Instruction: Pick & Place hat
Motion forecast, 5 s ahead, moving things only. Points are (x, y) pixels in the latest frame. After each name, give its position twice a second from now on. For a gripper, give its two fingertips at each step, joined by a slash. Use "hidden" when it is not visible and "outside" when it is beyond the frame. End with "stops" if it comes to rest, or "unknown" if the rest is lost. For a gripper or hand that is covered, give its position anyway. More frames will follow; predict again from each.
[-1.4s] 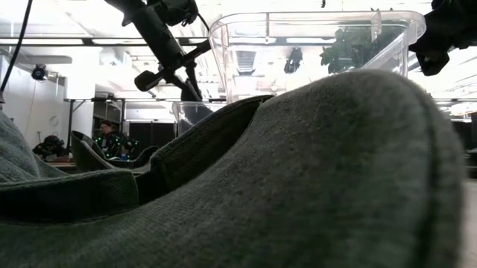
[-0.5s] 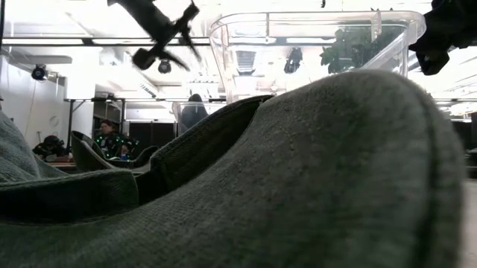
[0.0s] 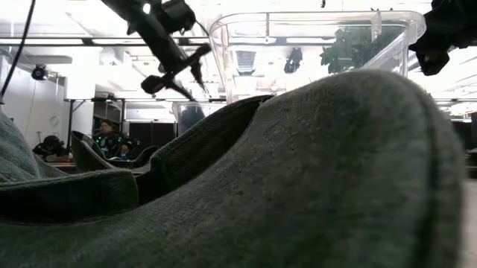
robot's left gripper: (194, 100)/(204, 93) (189, 119)/(200, 114) (204, 77)/(213, 69) (177, 14)/(186, 1) (144, 37)/(154, 21) (142, 43)/(152, 27) (139, 42)/(149, 26) (138, 45)/(147, 29) stops
robot's right gripper: (391, 41)/(386, 50) (391, 41)/(386, 50) (391, 38)/(386, 47) (411, 7)/(402, 22) outside outside outside outside outside outside outside

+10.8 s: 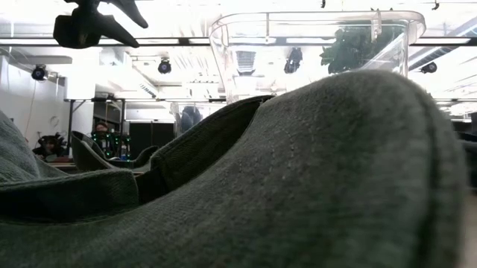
dark blue cap: (470, 161) (414, 88) (358, 15) (313, 1) (270, 2) (249, 2) (238, 1) (229, 1) (222, 2) (215, 3) hidden
robot's left gripper: (137, 44)/(146, 28) (139, 42)/(147, 25) (165, 4)/outside outside outside outside outside outside outside outside outside

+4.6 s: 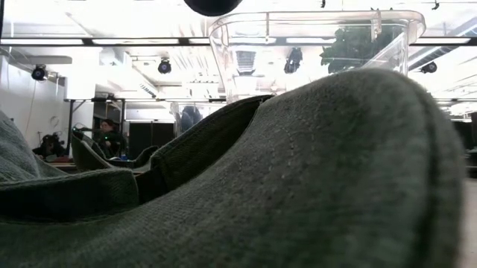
dark blue cap: (213, 4) hidden hidden hidden hidden hidden hidden (179, 2) (196, 39) (213, 78) (214, 90)
robot's left gripper: outside outside outside outside outside outside outside outside (197, 34)/(198, 34) (200, 82)/(200, 81) (199, 95)/(201, 94)
robot's right gripper: outside outside (309, 9)/(315, 6) (353, 23)/(356, 22) (359, 12)/(358, 15) (375, 41)/(373, 44) (378, 33)/(375, 37) (379, 30)/(376, 33) (378, 26)/(375, 30) stops

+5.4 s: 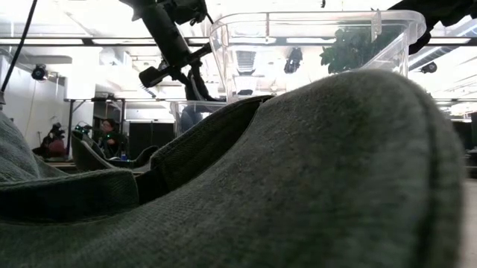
dark blue cap: (213, 94) (213, 94) (213, 94) (213, 94) (211, 97) (207, 102) (201, 111) (196, 119) stops
robot's left gripper: (199, 97)/(200, 96) (198, 97)/(200, 96) (198, 97)/(200, 96) (200, 95)/(202, 94) (197, 98)/(204, 94) (193, 87)/(203, 80) (208, 62)/(216, 54) (194, 110)/(204, 105) (186, 59)/(195, 51) (129, 51)/(143, 45) (101, 89)/(117, 86)

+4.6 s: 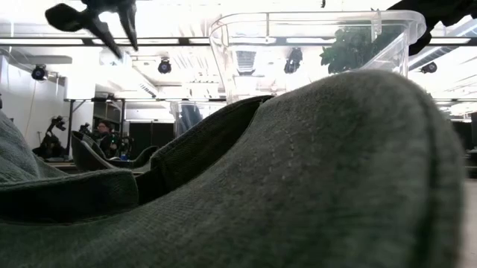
grey-green visor cap: (112, 156) (112, 156) (112, 156) (111, 156) (111, 157) (111, 158) (115, 156) (133, 126) (158, 64) (183, 2) hidden
robot's left gripper: (122, 56)/(137, 51) (90, 99)/(108, 97) (65, 127)/(84, 124) (75, 133)/(93, 129) (77, 149)/(94, 144) (81, 163)/(96, 157) (91, 163)/(91, 163) (103, 110)/(103, 110) (114, 21)/(114, 21) outside outside

